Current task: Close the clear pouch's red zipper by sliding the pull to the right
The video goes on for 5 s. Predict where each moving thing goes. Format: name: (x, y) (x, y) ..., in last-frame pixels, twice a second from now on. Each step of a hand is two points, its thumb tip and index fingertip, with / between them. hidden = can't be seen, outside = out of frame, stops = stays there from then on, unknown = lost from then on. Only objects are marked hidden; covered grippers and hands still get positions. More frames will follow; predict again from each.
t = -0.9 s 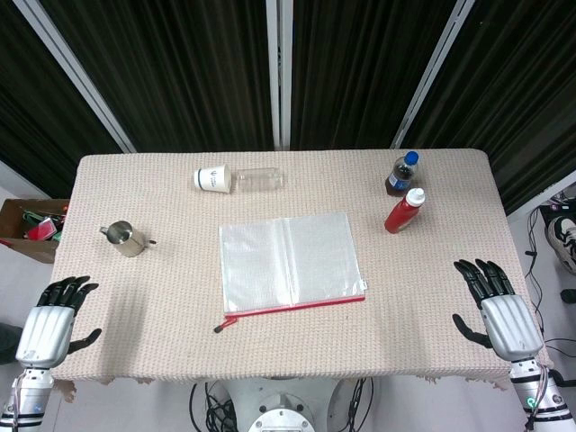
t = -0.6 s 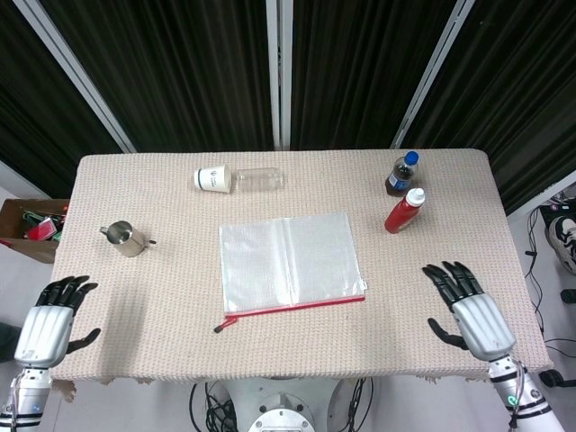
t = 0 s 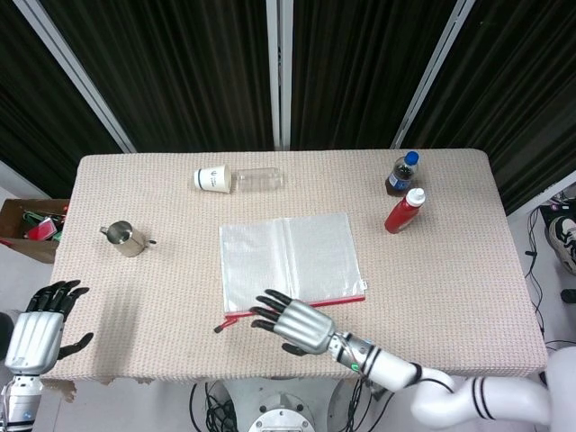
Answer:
left robot hand: (93, 334)/(89, 289) (88, 334)/(84, 289) (88, 332)/(85, 288) (87, 333)/(83, 289) (94, 332)/(91, 287) (163, 313)/(168, 269) (207, 313)/(220, 270) (220, 312)/(236, 273) (225, 311)/(239, 276) (227, 309)/(241, 281) (229, 308)/(235, 290)
right robot hand: (283, 346)/(251, 324) (230, 330)/(212, 318) (225, 328)/(211, 318) (220, 328)/(210, 317) (214, 324)/(207, 317) (217, 323)/(209, 318) (214, 318)/(205, 311) (212, 316)/(203, 310) (212, 314)/(203, 307) (216, 313)/(206, 306) (237, 317)/(229, 310)

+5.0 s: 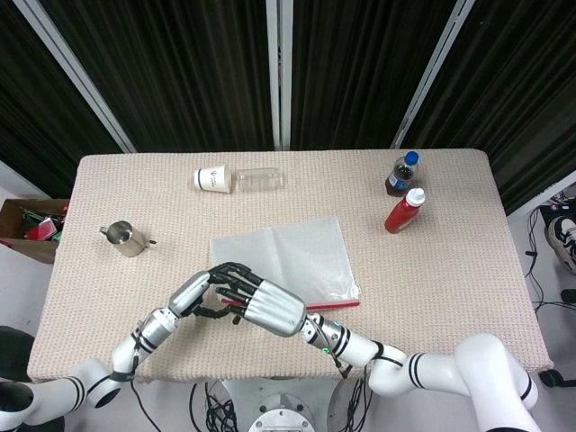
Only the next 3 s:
clear pouch with red zipper: (284, 266) (280, 267) (275, 263) (270, 258) (266, 253) (274, 251) (277, 251)
left robot hand: (229, 308)/(235, 290) (228, 302)/(230, 293) (220, 291)/(220, 285) (208, 282)/(208, 277) (198, 279)/(200, 271) (187, 286)/(193, 264) (134, 293)/(136, 252)
right robot hand: (237, 317)/(229, 310) (253, 317)/(245, 310) (274, 314)/(267, 307) (311, 308)/(305, 300) (354, 301)/(347, 291) (373, 303)/(363, 281) (419, 295)/(410, 246)

